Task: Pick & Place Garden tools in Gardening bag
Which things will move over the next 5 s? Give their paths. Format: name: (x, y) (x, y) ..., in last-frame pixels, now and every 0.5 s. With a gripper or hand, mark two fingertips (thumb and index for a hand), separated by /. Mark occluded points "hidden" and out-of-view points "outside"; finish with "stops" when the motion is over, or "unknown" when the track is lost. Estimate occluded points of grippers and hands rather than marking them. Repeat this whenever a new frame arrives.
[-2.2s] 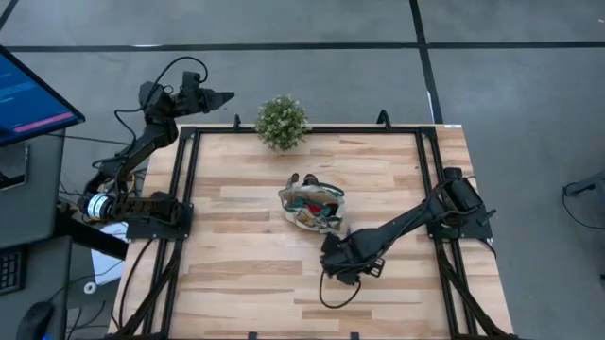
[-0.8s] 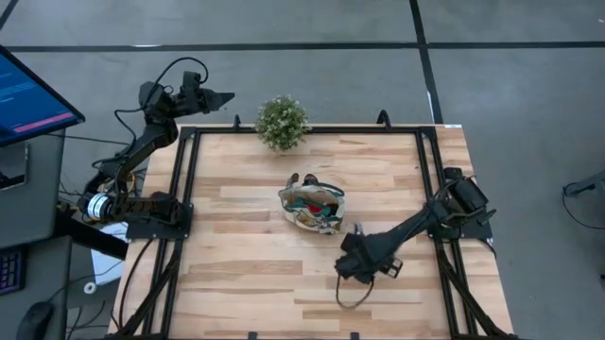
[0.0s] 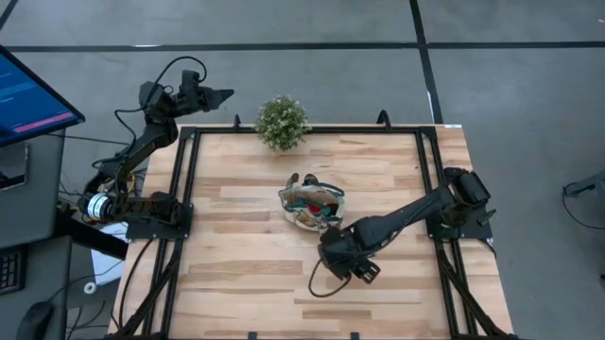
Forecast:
green-handled pruning shears: (332, 229) (335, 230) hidden (407, 268) (418, 262) (419, 262) (419, 262) (413, 261) (390, 247) (385, 243) (384, 243)
robot's right gripper: (352, 270)/(337, 257) (355, 265)/(343, 251) (356, 266)/(347, 254) (351, 263)/(350, 262) (371, 257)/(370, 253) (425, 254)/(425, 239) (419, 264)/(432, 256) (409, 265)/(421, 260) (381, 246)/(392, 241) (384, 228)/(395, 225) (384, 227)/(393, 225)

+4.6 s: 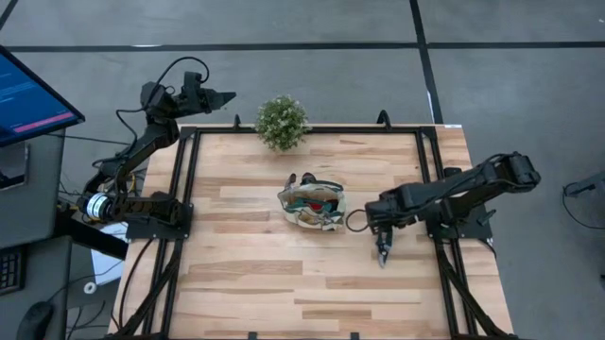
green-handled pruning shears: (385, 243) (384, 243) (380, 236) (364, 206) (352, 192) (346, 195) (340, 195) (338, 192) (350, 205) (340, 204) (335, 202)
robot's right gripper: (388, 226)/(398, 223) (386, 229)/(393, 227) (377, 220)/(380, 219) (367, 183)/(370, 183) (351, 175)/(352, 172) (347, 185)/(349, 182) (342, 179)/(343, 176) (338, 176)/(339, 173) (354, 193)/(355, 190) (340, 191)/(341, 187) (333, 191)/(334, 188)

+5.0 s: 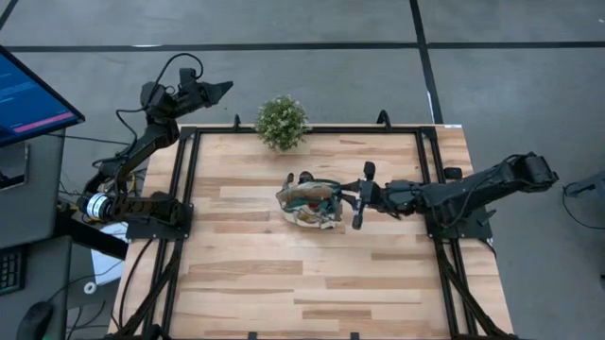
floral gardening bag: (309, 203) (304, 200) (299, 197) (299, 197) (299, 197) (299, 197) (299, 198) (299, 199) (299, 201) (298, 204) (295, 206)
green-handled pruning shears: (335, 202) (330, 200) (326, 197) (325, 199) (325, 200) (325, 200) (327, 201) (329, 204) (332, 208) (327, 212) (315, 219)
robot's right gripper: (333, 191)/(334, 188) (324, 188)/(325, 185) (324, 185)/(328, 177) (325, 187)/(329, 178) (320, 190)/(322, 181) (321, 192)/(323, 180) (325, 192)/(327, 176) (332, 200)/(335, 185) (338, 190)/(338, 188) (332, 197)/(333, 194) (316, 202)/(317, 199)

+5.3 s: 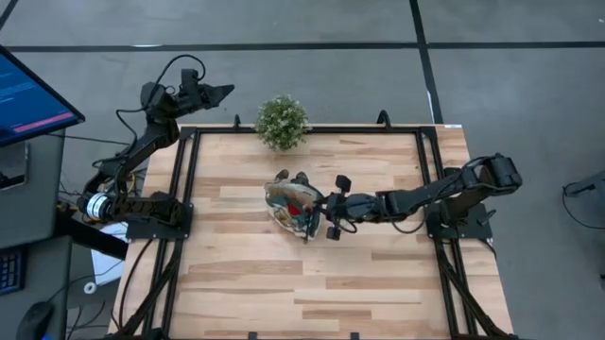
robot's left gripper: (233, 87)/(233, 87) (233, 87)/(233, 87) (233, 87)/(233, 87) (233, 87)/(233, 87) (233, 87)/(233, 87) (224, 88)/(224, 88) (199, 95)/(199, 95) (198, 127)/(198, 128) (203, 130)/(203, 130) (237, 151)/(237, 151) (241, 164)/(241, 164)
robot's right gripper: (314, 208)/(314, 204) (319, 208)/(320, 202) (318, 211)/(318, 205) (318, 216)/(318, 204) (314, 213)/(314, 195) (355, 155)/(362, 136) (379, 157)/(381, 150) (370, 180)/(370, 179) (382, 171)/(382, 171) (389, 166)/(389, 166) (389, 172)/(389, 172)

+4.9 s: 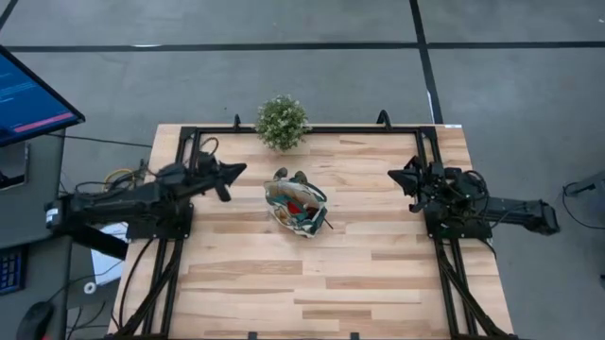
robot's left gripper: (246, 163)/(246, 163) (221, 168)/(222, 168) (224, 174)/(224, 174) (240, 181)/(240, 181) (242, 194)/(242, 194) (242, 190)/(242, 190) stops

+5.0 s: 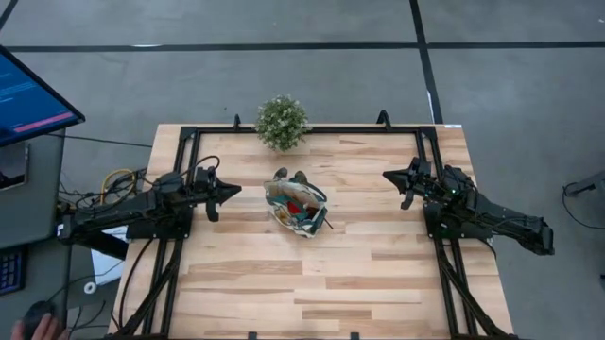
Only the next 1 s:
human hand: (19, 323)/(48, 315) (21, 320)/(46, 311) (35, 319)/(54, 314)

